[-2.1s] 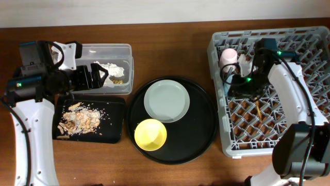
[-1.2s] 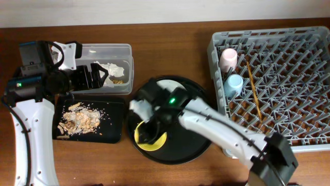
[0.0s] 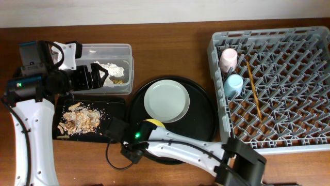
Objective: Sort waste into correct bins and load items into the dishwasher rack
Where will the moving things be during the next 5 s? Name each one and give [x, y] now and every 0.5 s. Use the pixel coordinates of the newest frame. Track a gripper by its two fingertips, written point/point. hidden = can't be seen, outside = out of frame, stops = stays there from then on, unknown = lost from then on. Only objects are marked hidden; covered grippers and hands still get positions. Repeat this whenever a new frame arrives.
yellow bowl: [151, 135] [152, 135] [152, 135] [153, 135] [180, 108] [214, 74] [231, 70] [248, 65] [252, 65] [255, 66] [270, 69]
robot's right gripper: [132, 153]/[138, 144] [135, 149]/[140, 143] [141, 150]/[144, 145] [144, 149]/[145, 148] [149, 138]/[149, 138] [210, 77]/[210, 77] [255, 63]/[255, 63] [252, 63]/[252, 63] [252, 64]/[252, 64] [251, 66]/[251, 66] [274, 69]/[274, 69]

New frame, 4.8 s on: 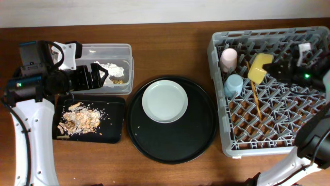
yellow bowl: [260, 68] [278, 72] [271, 82] [271, 82] [272, 82] hidden hidden hidden [273, 83] [273, 83] hidden
robot's right gripper: [264, 67]/[264, 67] [283, 73]/[283, 76] [282, 76]/[282, 80] [274, 61]/[275, 61] [275, 73]/[276, 73] [269, 81]/[274, 83] [225, 85]/[235, 85] [223, 102]/[229, 101] [225, 105]/[226, 105] [224, 106]/[229, 105] [196, 87]/[215, 85]

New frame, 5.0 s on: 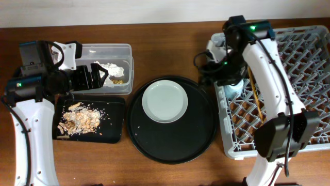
robot's right gripper: [196, 87]/[215, 85] [177, 94]/[183, 92] [182, 96]/[188, 94] [184, 96]/[184, 95] [213, 67]/[213, 67] [277, 47]/[277, 47] [275, 47]/[275, 47] [286, 40]/[286, 40] [266, 52]/[268, 50] [256, 54]/[281, 41] [204, 59]/[227, 49]

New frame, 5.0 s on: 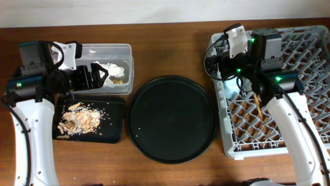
robot's left gripper: [82, 76]/[107, 73] [82, 76]/[107, 73] [82, 76]/[107, 73] [82, 76]/[107, 73] [82, 76]/[107, 73] [82, 76]/[107, 73] [82, 76]/[107, 73] [82, 76]/[107, 73] [87, 75]/[115, 77] [104, 132]/[129, 137] [101, 109]/[128, 120]
robot's right gripper: [204, 59]/[227, 49] [201, 60]/[224, 50] [222, 67]/[253, 49] [240, 126]/[276, 111] [232, 110]/[262, 103] [229, 115]/[256, 111] stops

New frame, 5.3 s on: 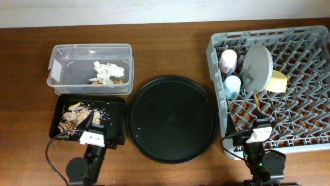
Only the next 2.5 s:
robot's left gripper: [94, 111]/[122, 117] [80, 119]/[110, 118] stops

